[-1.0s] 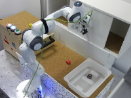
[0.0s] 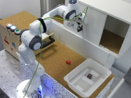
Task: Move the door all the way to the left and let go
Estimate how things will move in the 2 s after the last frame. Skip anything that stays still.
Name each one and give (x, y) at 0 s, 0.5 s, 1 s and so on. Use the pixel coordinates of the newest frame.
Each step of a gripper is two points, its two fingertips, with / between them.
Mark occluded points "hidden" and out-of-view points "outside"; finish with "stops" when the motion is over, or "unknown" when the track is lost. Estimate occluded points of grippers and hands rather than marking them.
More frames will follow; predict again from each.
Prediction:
white sliding cabinet door: (84, 21) (81, 19) (78, 18) (76, 17) (73, 16)
gripper: (80, 24)/(78, 23) (78, 23)/(76, 22) (75, 21)/(73, 21) (73, 20)/(70, 19) (70, 19)/(68, 18)

